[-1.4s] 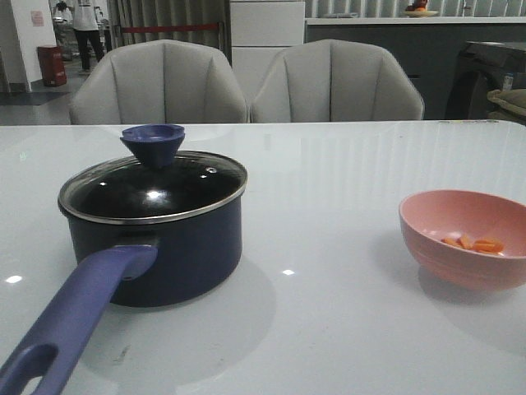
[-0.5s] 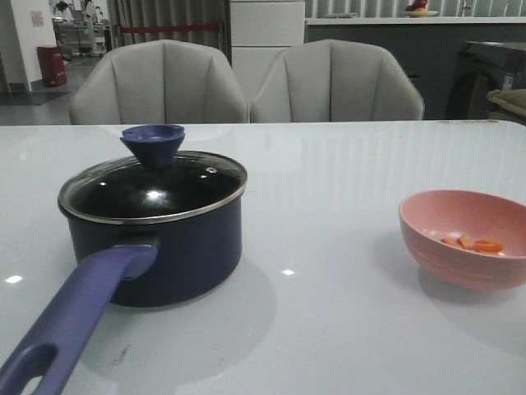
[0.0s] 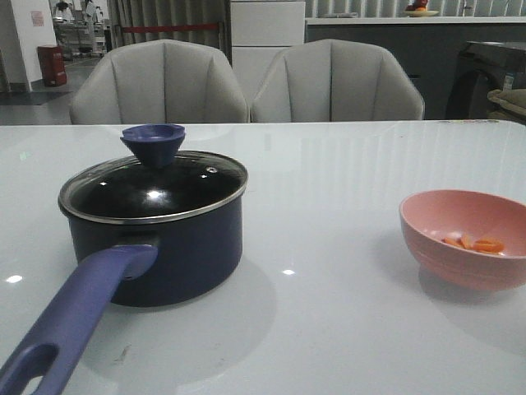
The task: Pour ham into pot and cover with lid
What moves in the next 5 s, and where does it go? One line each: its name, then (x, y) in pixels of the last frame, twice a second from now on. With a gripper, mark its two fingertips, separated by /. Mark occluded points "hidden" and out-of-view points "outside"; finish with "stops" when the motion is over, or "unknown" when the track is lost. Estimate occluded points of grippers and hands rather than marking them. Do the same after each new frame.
robot's left gripper: outside outside outside outside outside (35, 45)/(109, 27) (137, 75)/(206, 64) (149, 118)/(218, 110) (157, 148)/(226, 139) (160, 148)/(223, 139) (165, 147)/(214, 140)

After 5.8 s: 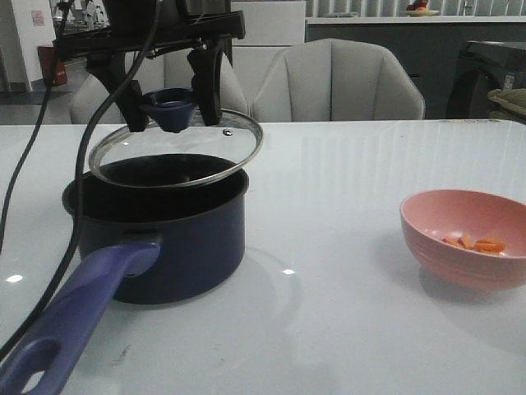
glass lid with blue knob: (176, 143) (94, 138) (26, 145) (7, 197) (9, 240) (11, 245) stops
robot's left gripper: (178, 109)/(225, 100) (146, 84)/(192, 78) outside/(13, 106) outside outside outside outside outside outside stops

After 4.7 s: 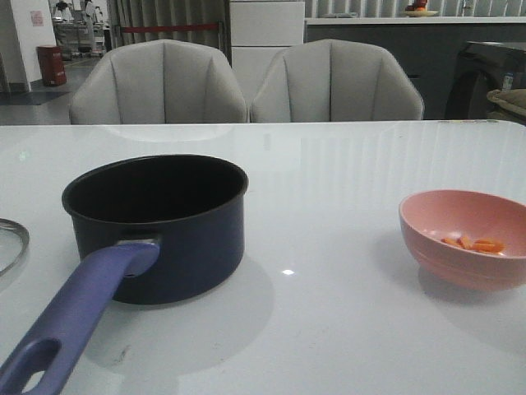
pink bowl: (470, 239) (470, 239) (470, 239) (470, 239) (470, 239) (470, 239) (470, 239) (419, 172) (350, 96) (207, 53) (176, 35)
orange ham slices: (474, 246) (474, 246) (474, 246) (474, 246) (474, 246) (474, 246) (474, 246) (417, 183) (341, 112) (207, 89) (180, 73)
robot's right gripper: outside outside outside outside outside outside outside (521, 222)/outside (387, 96)/(403, 98) (256, 48)/(274, 48) (221, 10)/(238, 7)

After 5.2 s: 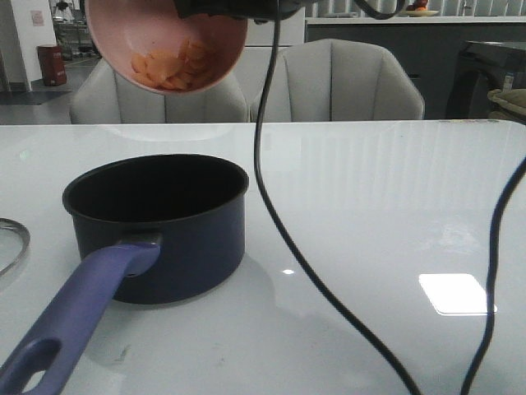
pink bowl: (166, 30) (132, 62) (136, 38) (132, 35) (142, 36) (186, 53) (219, 71) (331, 84) (427, 135) (441, 198) (446, 225)
orange ham slices: (171, 67) (151, 111) (153, 91) hidden hidden hidden hidden hidden hidden hidden hidden
robot's right gripper: outside (167, 20)/(181, 7) outside (159, 10)/outside outside (220, 28)/(237, 22) (268, 70)/(283, 68) (380, 80)/(394, 80) (477, 141)/(495, 141) (505, 225)/(524, 228) (493, 214)/outside

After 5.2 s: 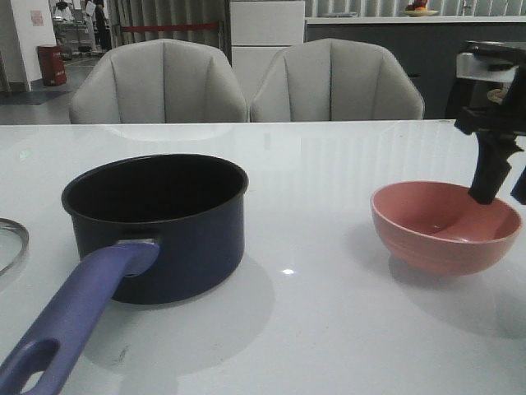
robot's right gripper: (500, 199)/outside (497, 84)/outside outside outside stops

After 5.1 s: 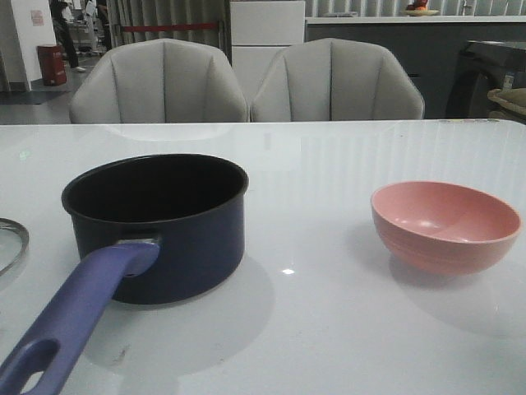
glass lid with blue knob: (12, 245) (12, 245) (12, 245) (12, 245) (14, 244) (15, 242) (24, 186) (38, 123) (109, 136) (140, 155) (150, 166)
robot's left gripper: outside outside outside outside outside outside outside (35, 84)/(74, 79) (131, 90)/(167, 87) (149, 103)/(185, 101) (163, 123)/(198, 121)

